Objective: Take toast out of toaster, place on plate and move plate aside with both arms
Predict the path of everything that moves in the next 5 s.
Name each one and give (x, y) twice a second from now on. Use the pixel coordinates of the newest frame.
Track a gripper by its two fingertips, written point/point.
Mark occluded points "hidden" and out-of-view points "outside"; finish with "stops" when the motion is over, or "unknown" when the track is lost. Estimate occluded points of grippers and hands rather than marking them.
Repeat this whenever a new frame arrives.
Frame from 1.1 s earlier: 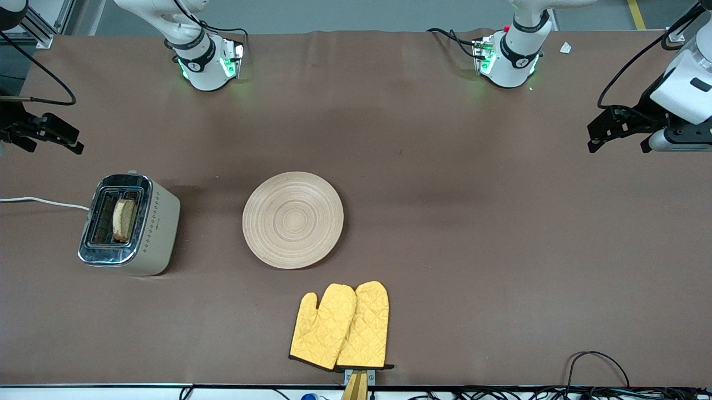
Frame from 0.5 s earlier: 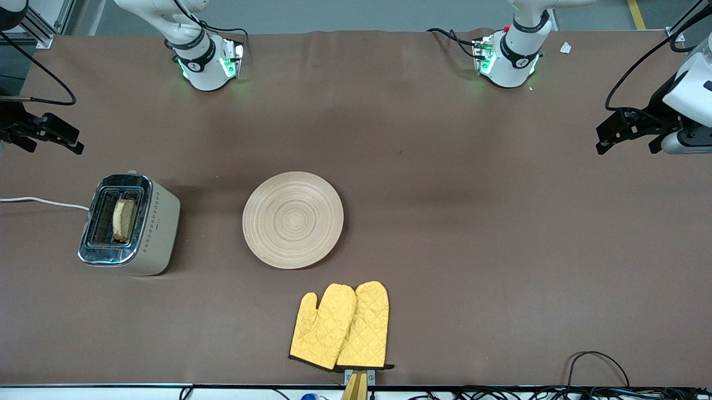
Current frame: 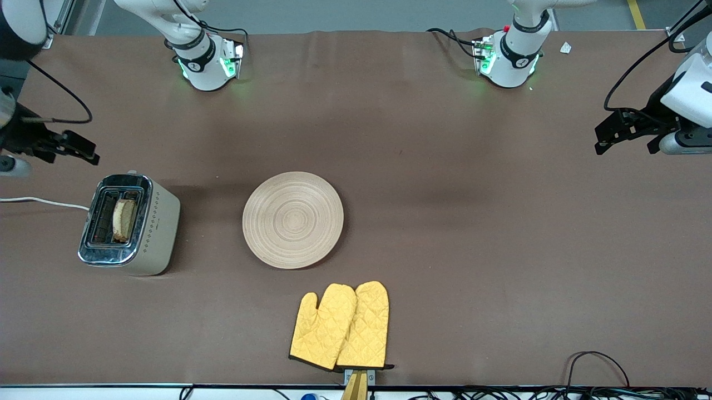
slice of toast: (125, 221) (125, 221) (125, 221) (151, 219) (202, 214) (259, 211) (295, 214) (284, 221) stops
robot's left gripper: (599, 151)/(647, 150) (598, 152)/(646, 151) (598, 152)/(646, 151) (598, 152)/(646, 151) (599, 152)/(647, 151) (599, 152)/(647, 151) (600, 152)/(648, 151) (584, 157)/(629, 158) (477, 197)/(501, 198) (363, 223)/(385, 221) (325, 226)/(345, 225)
robot's right gripper: (55, 160)/(96, 162) (97, 190)/(131, 192) (108, 207)/(133, 209) (112, 210)/(116, 210) (149, 194)/(152, 194) (263, 197)/(267, 196) (271, 209)/(276, 209) (238, 202)/(262, 202) (109, 191)/(144, 193) (31, 177)/(69, 184) (31, 172)/(72, 177)

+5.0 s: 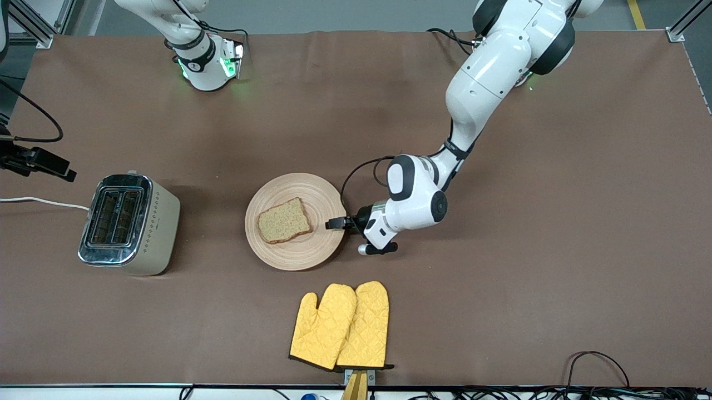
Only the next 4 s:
slice of toast: (284, 221) (286, 224) (340, 226) (409, 228) (479, 231) (496, 231) stops
round wooden plate: (296, 221) (297, 224) (351, 226) (422, 228) (493, 231) (511, 231) stops
robot's left gripper: (325, 226)/(345, 225) (330, 229)/(335, 229) (372, 234)/(375, 234) (493, 245)/(494, 246) (542, 238)/(543, 240) (556, 234)/(558, 238) (587, 231)/(611, 242) (562, 182)/(605, 191) (574, 156)/(621, 162)
robot's right gripper: (31, 172)/(72, 177) (36, 179)/(78, 183) (61, 184)/(102, 186) (69, 186)/(111, 186) (51, 174)/(92, 177) (27, 151)/(68, 157) (24, 149)/(68, 154) (30, 150)/(74, 154) (31, 150)/(75, 154)

